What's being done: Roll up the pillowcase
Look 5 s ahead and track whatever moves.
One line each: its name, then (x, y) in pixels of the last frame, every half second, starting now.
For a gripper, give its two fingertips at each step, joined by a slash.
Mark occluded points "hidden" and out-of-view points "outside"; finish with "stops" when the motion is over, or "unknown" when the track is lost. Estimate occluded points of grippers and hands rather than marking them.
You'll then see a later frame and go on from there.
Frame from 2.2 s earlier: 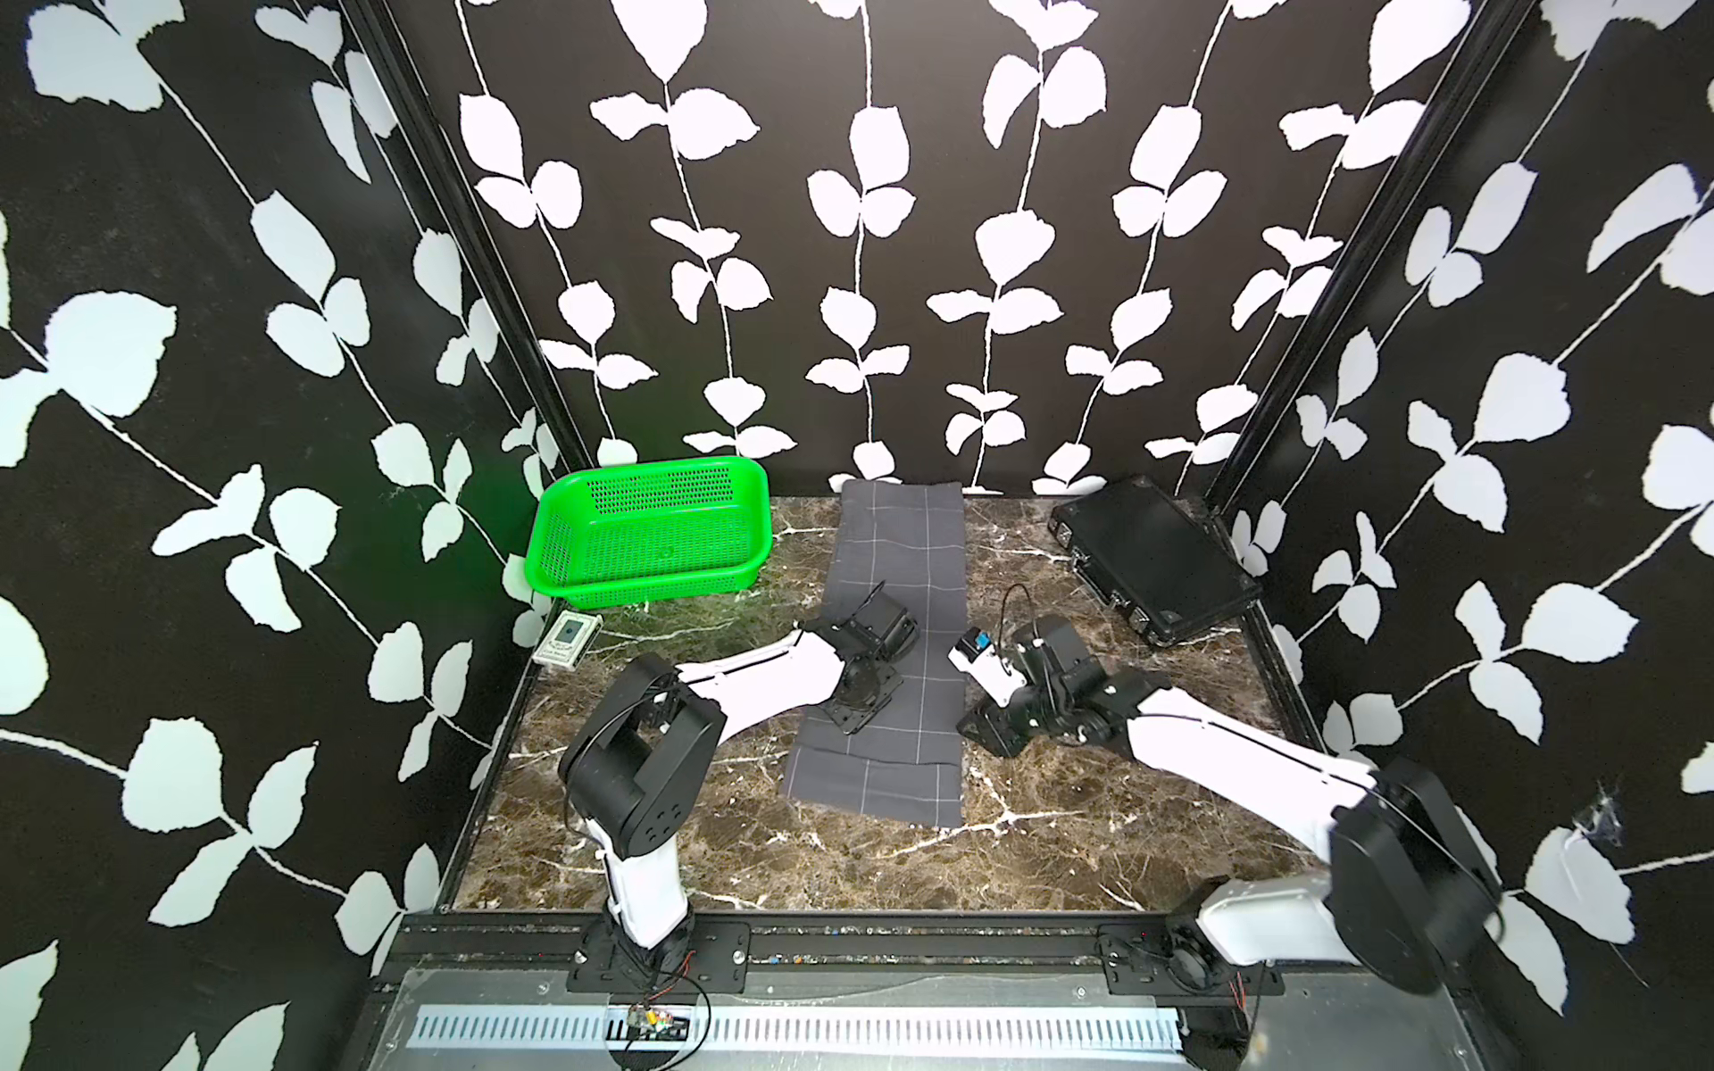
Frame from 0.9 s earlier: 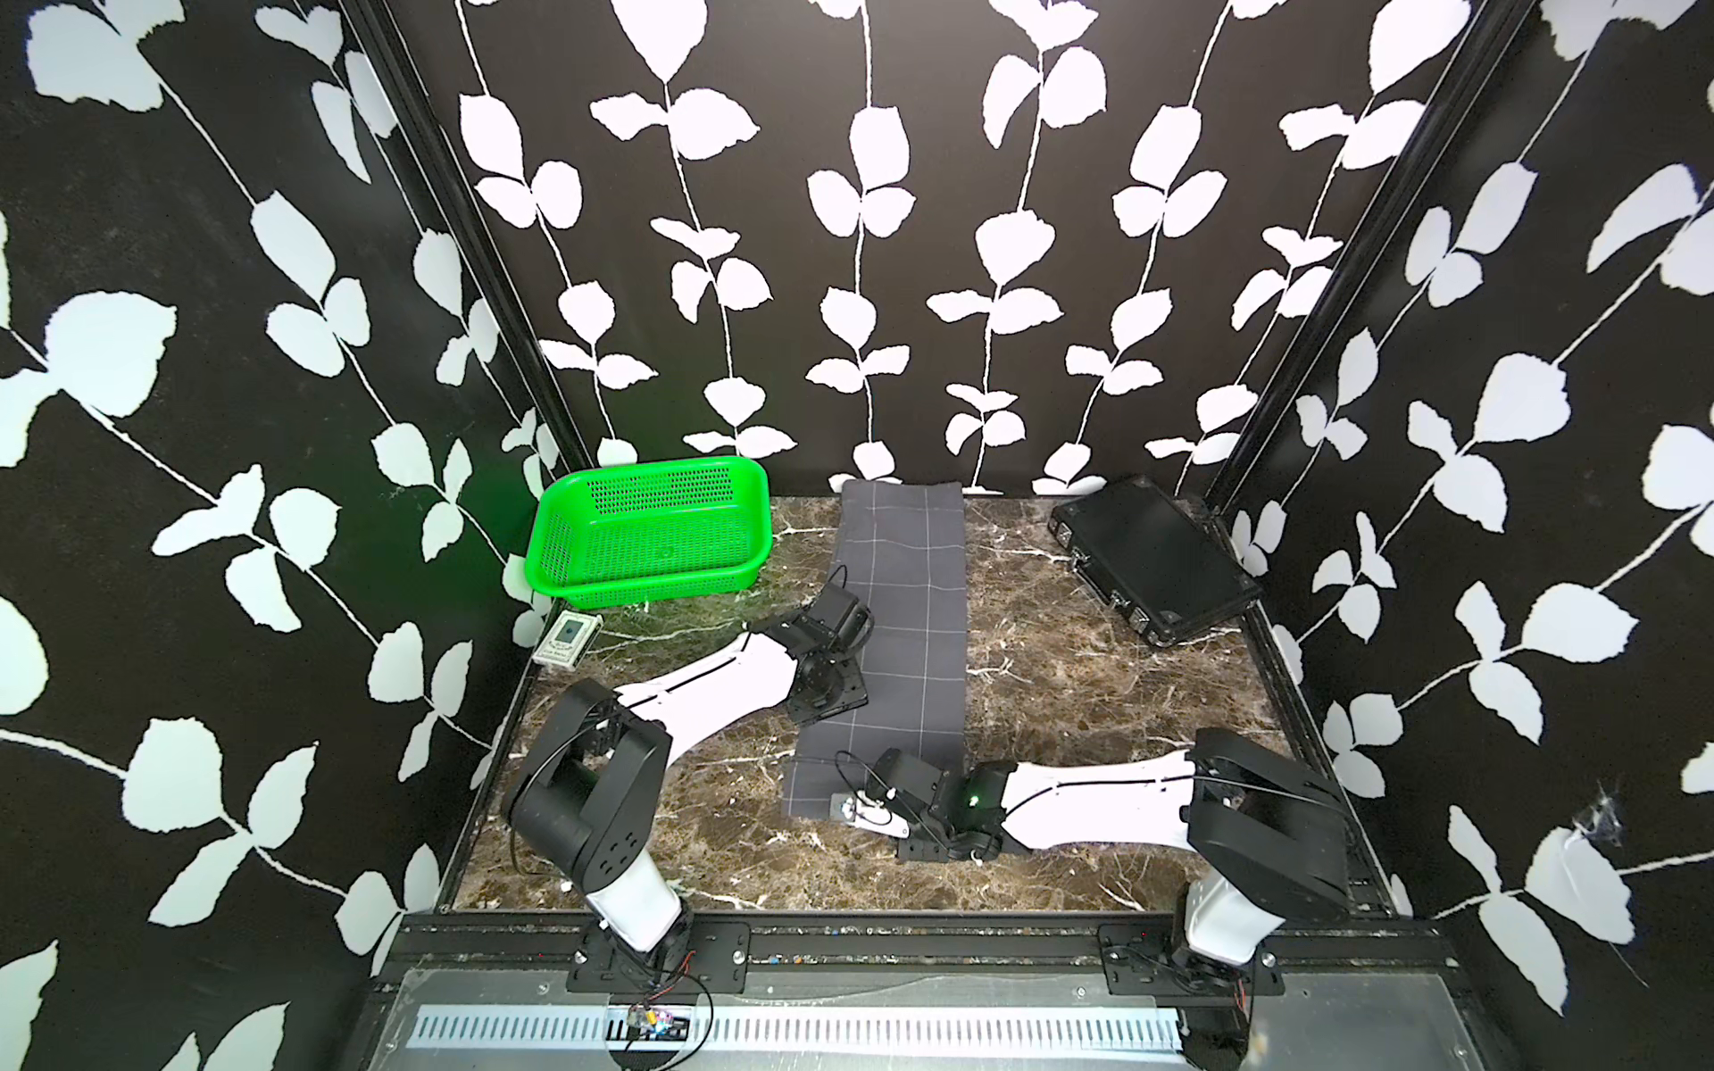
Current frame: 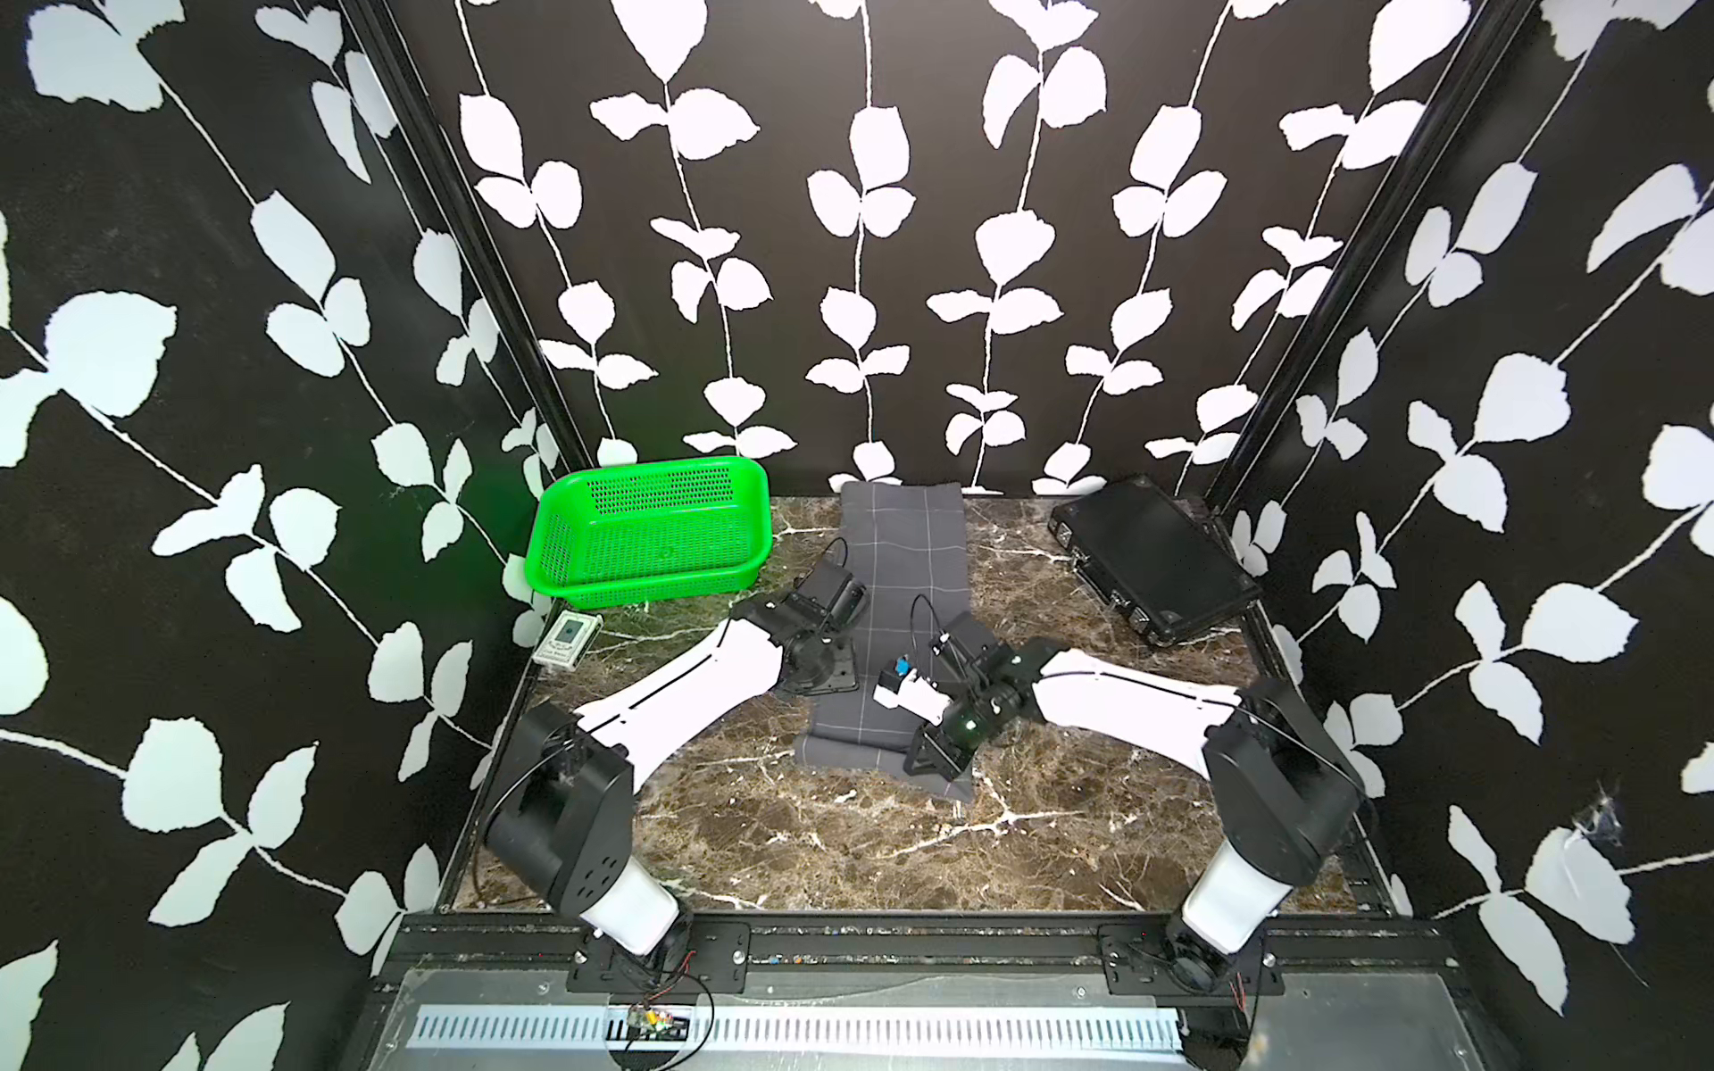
left gripper: (811, 696)/(833, 691) (812, 714)/(831, 711) (817, 725)/(838, 725) (818, 728)/(840, 728) (813, 727)/(834, 728) (805, 731)/(825, 737) (810, 750)/(828, 758) (828, 782)/(845, 790) (841, 794)/(857, 800) (831, 797)/(847, 805) (809, 804)/(825, 815)
right gripper: (903, 763)/(919, 771) (911, 737)/(924, 745) (914, 724)/(926, 730) (940, 726)/(952, 734) (961, 728)/(975, 740) (957, 716)/(972, 731) stops

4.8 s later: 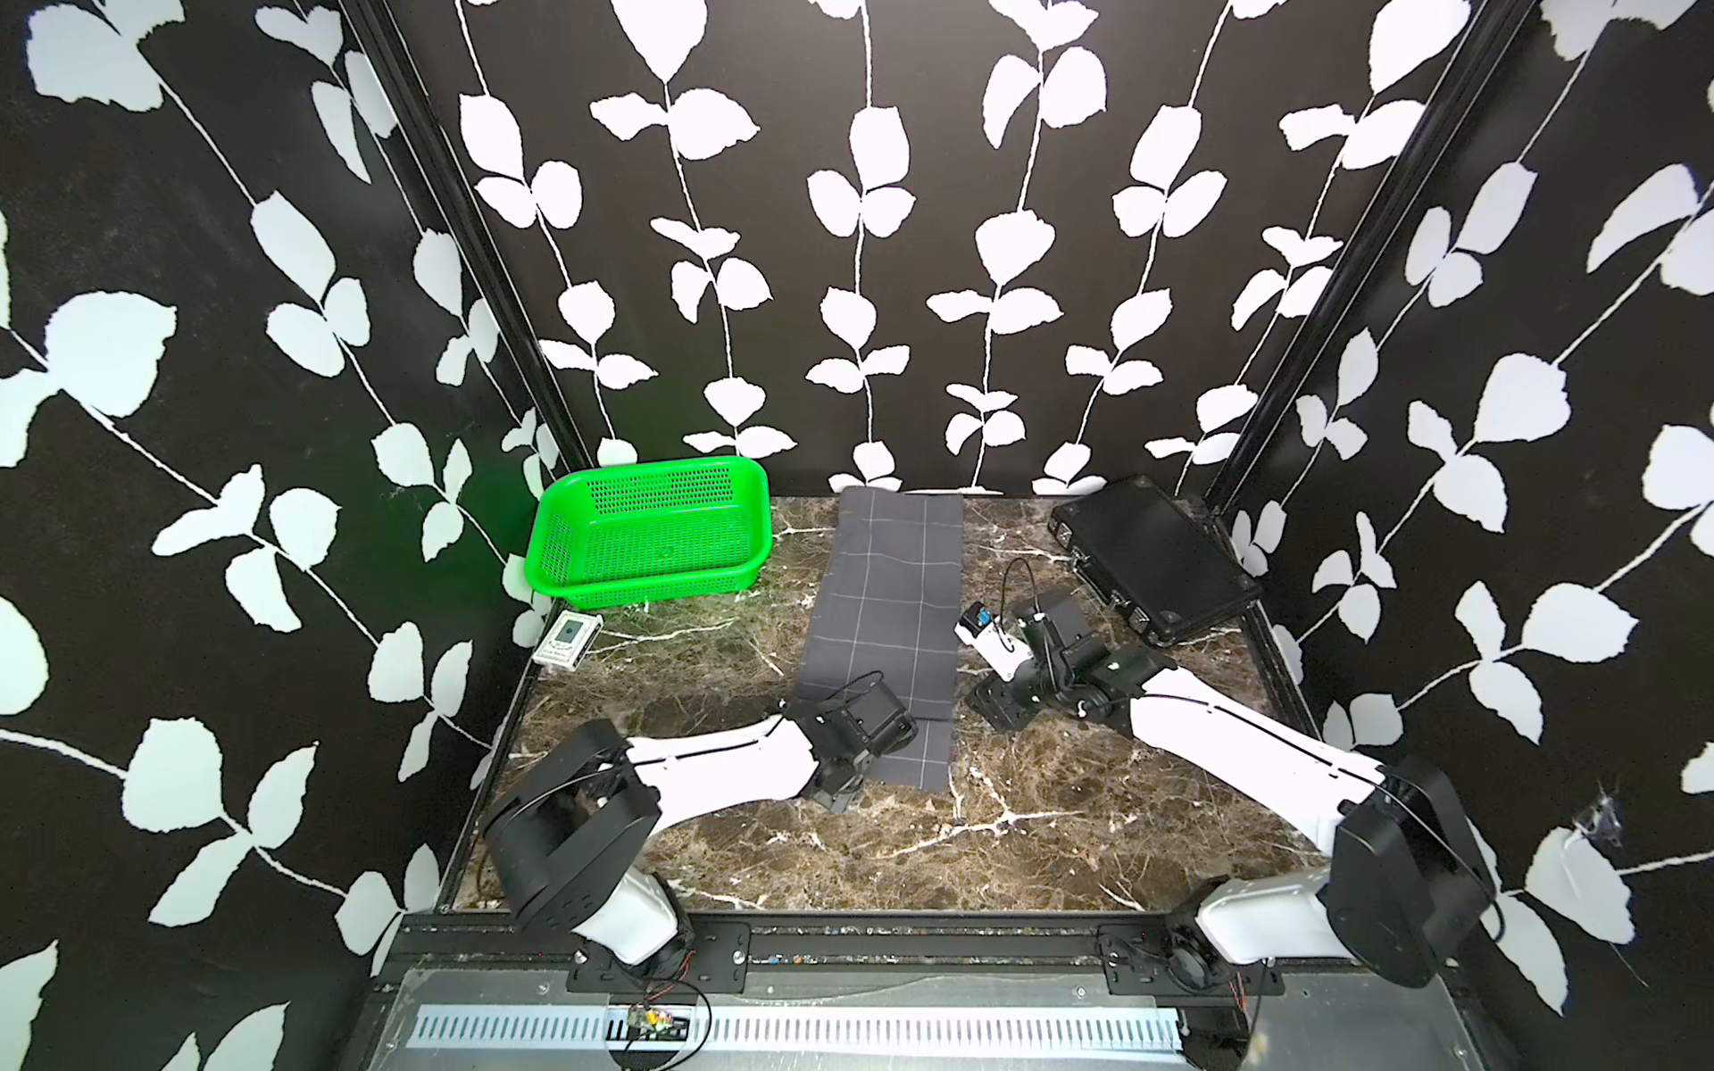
left gripper: (819, 798)/(836, 809) (800, 793)/(817, 804) (802, 755)/(821, 768) (814, 719)/(833, 731) (817, 691)/(836, 702) (819, 676)/(838, 687) (812, 666)/(830, 677) (797, 660)/(814, 667) (777, 663)/(799, 660) stops
right gripper: (967, 702)/(986, 723) (956, 708)/(975, 728) (948, 708)/(967, 727) (946, 707)/(965, 726) (945, 705)/(964, 723) (932, 702)/(951, 719) (921, 698)/(938, 714) (912, 692)/(929, 708) (882, 713)/(901, 727) (844, 740)/(864, 750) (836, 741)/(856, 749)

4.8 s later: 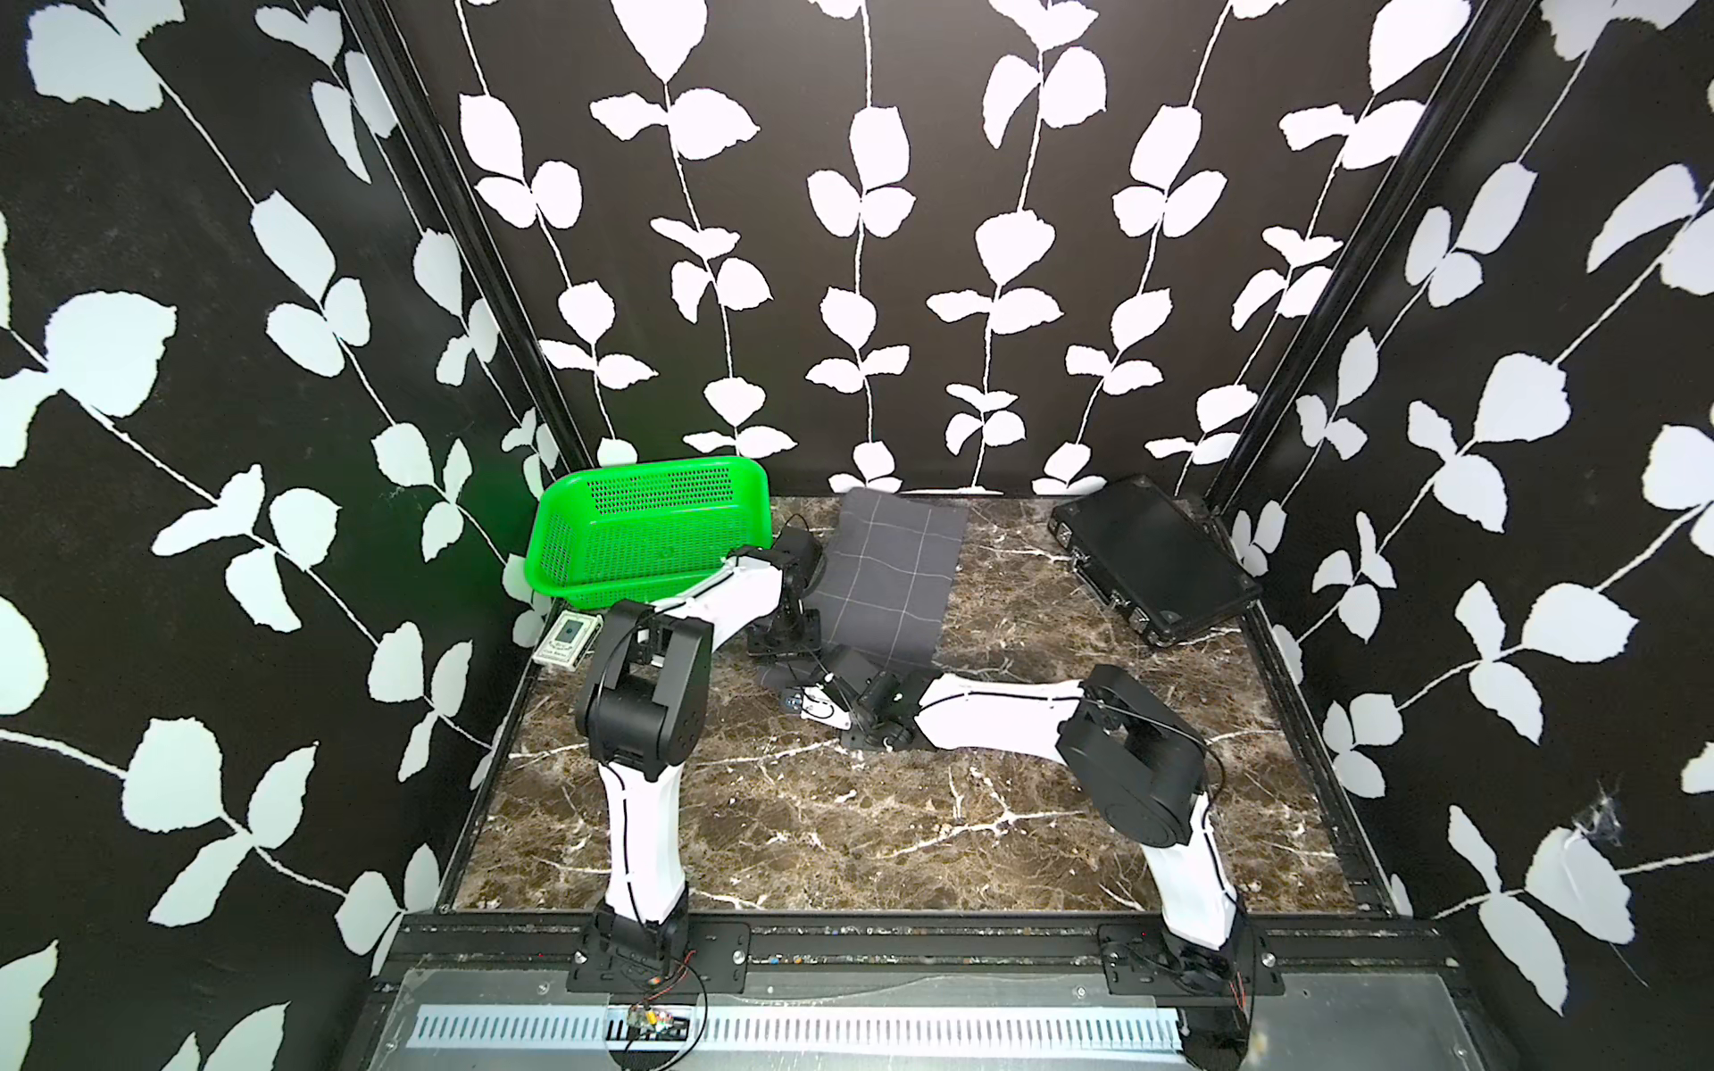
dark grey checked pillowcase: (870, 613) (861, 635) (852, 657) (853, 653) (854, 651) stops
left gripper: (769, 659)/(793, 656) (761, 664)/(785, 662) (753, 669)/(777, 669) (751, 675)/(775, 673) (745, 706)/(769, 706) (750, 705)/(776, 705) (752, 699)/(779, 699) stops
right gripper: (838, 739)/(860, 747) (833, 744)/(852, 752) (828, 749)/(844, 757) (838, 719)/(853, 727) (851, 692)/(862, 700) (862, 676)/(872, 684) (855, 687)/(868, 695) (846, 709)/(862, 719) (849, 713)/(865, 724) (855, 705)/(870, 715) (860, 685)/(872, 693)

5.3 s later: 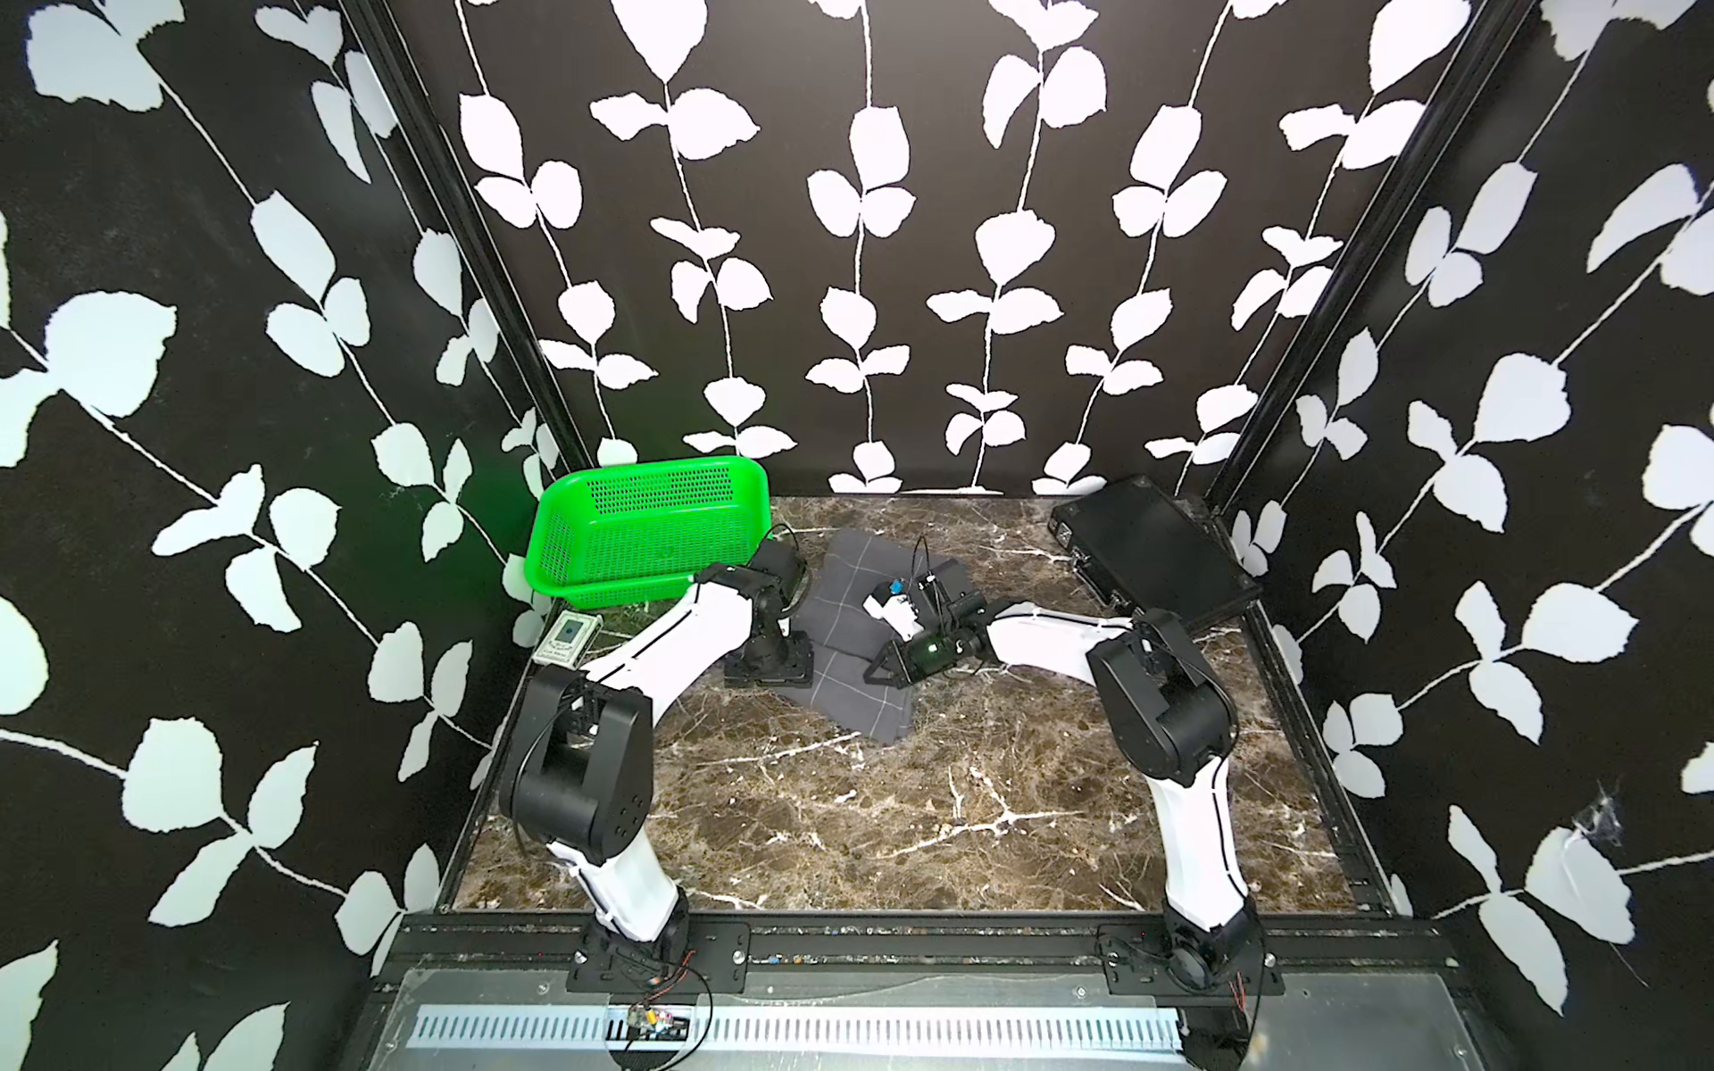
dark grey checked pillowcase: (857, 635) (857, 633) (857, 632) (855, 632) (852, 632) (848, 632) (844, 632) (836, 643) (830, 649) (836, 667) (852, 734)
left gripper: (758, 685)/(785, 685) (753, 672)/(779, 673) (747, 659)/(774, 661) (741, 659)/(766, 663) (739, 658)/(763, 663) (738, 656)/(762, 661) (737, 654)/(761, 659) (737, 680)/(761, 685) (732, 697)/(757, 703) (723, 696)/(747, 702) (742, 693)/(766, 699)
right gripper: (865, 675)/(876, 683) (862, 676)/(874, 684) (860, 677)/(873, 685) (875, 687)/(890, 697) (877, 697)/(894, 709) (870, 708)/(888, 721) (864, 718)/(882, 734) (844, 751)/(865, 763) (837, 764)/(858, 774) (846, 774)/(865, 782) (841, 814)/(857, 825)

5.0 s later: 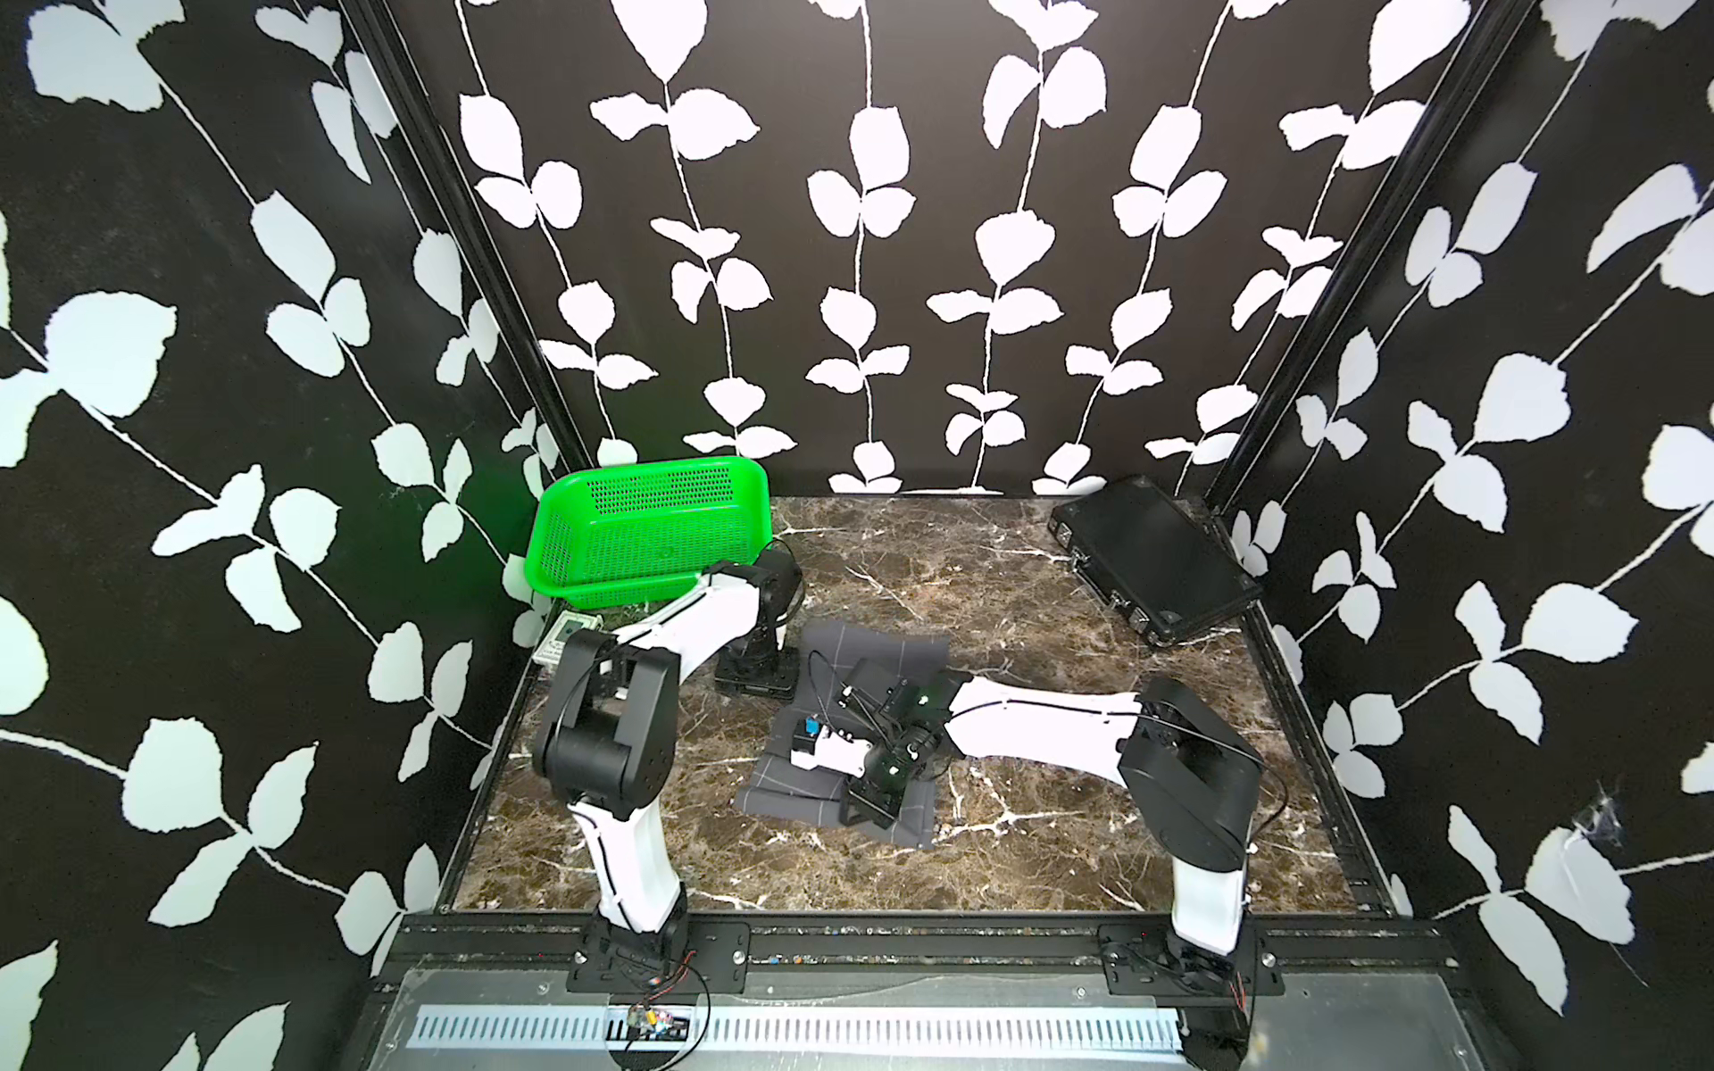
dark grey checked pillowcase: (852, 734) (848, 739) (850, 730) (852, 720) (852, 718) (852, 718) (851, 714) (849, 704) stops
left gripper: (742, 693)/(766, 699) (759, 692)/(783, 699) (768, 676)/(792, 686) (753, 696)/(777, 705) (743, 719)/(767, 726) (744, 725)/(770, 731) (743, 725)/(770, 731) (739, 718)/(766, 723) (753, 773)/(776, 771) (774, 800)/(794, 798) (781, 792)/(800, 795)
right gripper: (841, 814)/(857, 825) (841, 795)/(855, 802) (851, 763)/(862, 768) (859, 737)/(869, 743) (872, 738)/(884, 745) (893, 750)/(907, 760) (902, 751)/(919, 762) (895, 734)/(913, 747) stops

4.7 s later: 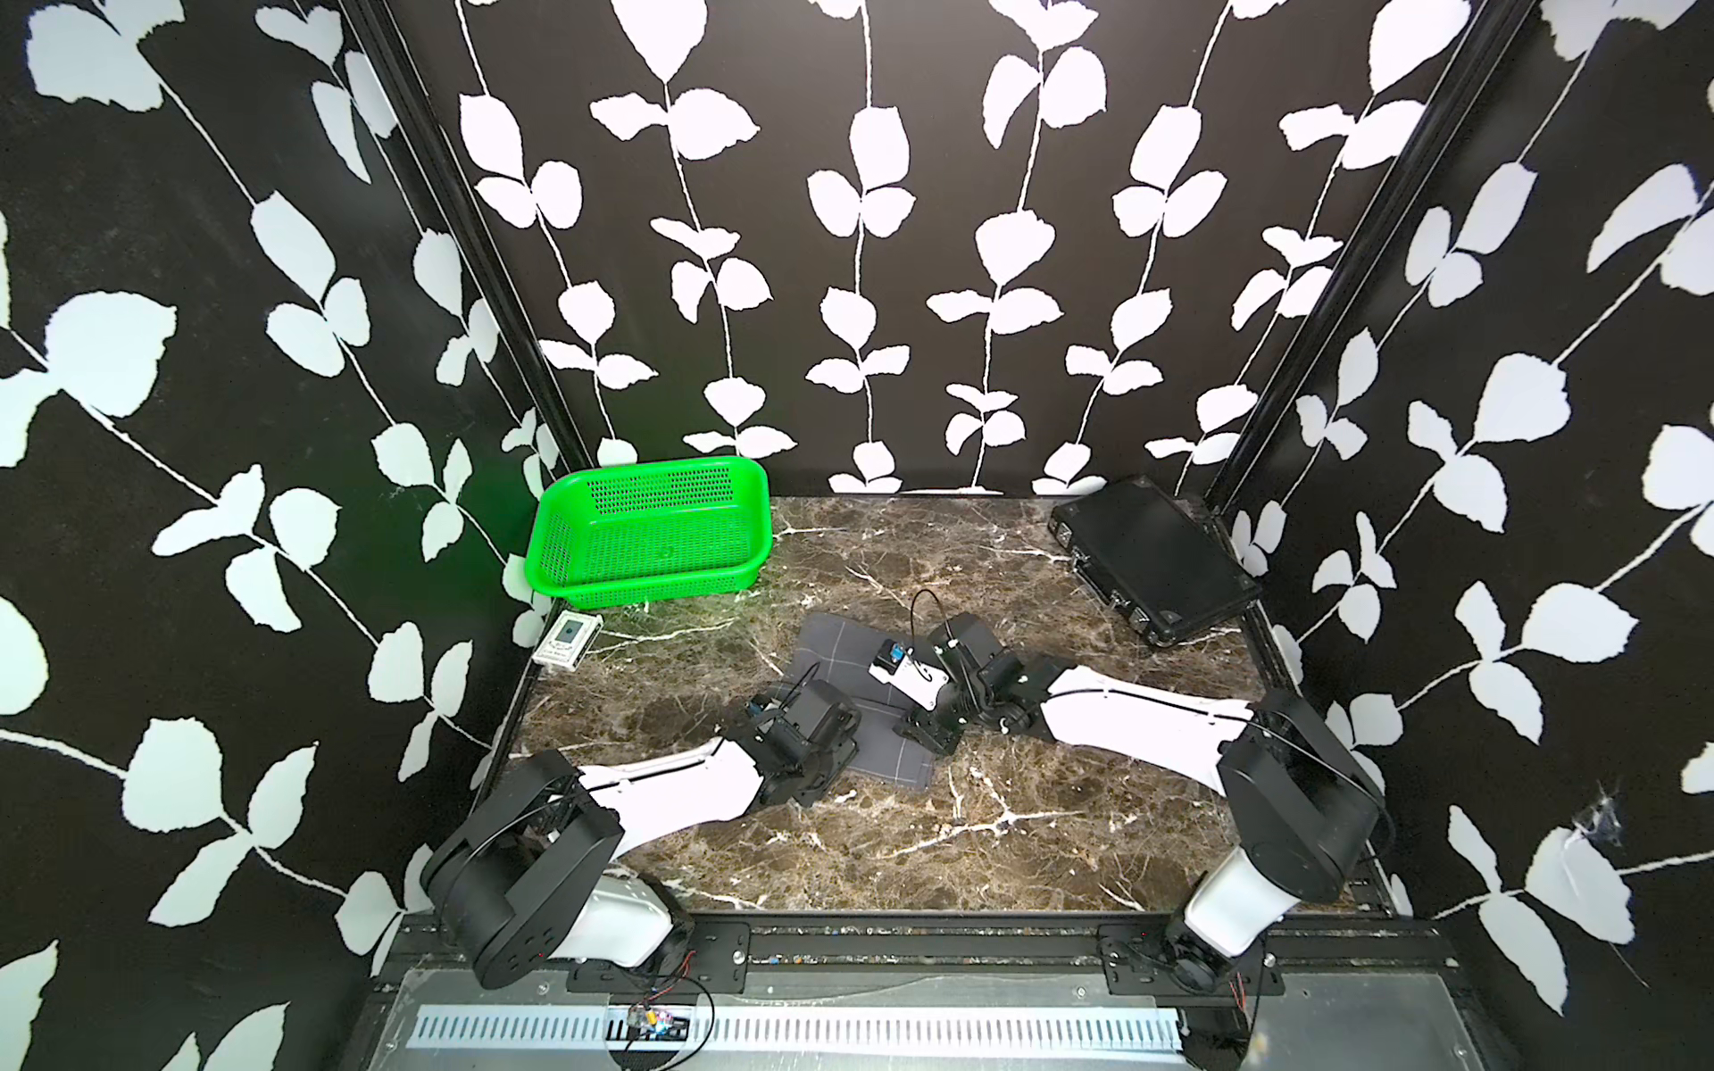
dark grey checked pillowcase: (860, 699) (860, 696) (828, 768) (836, 763) (840, 747) (846, 728) (841, 731) (844, 734) (844, 725) (855, 721) (870, 718)
left gripper: (785, 803)/(804, 803) (779, 785)/(798, 790) (731, 830)/(758, 822) (753, 798)/(779, 790) (781, 760)/(807, 752) (828, 718)/(852, 712) (836, 699)/(860, 693) (844, 677)/(868, 672) (779, 697)/(803, 694) (780, 692)/(805, 690) (797, 680)/(824, 680)

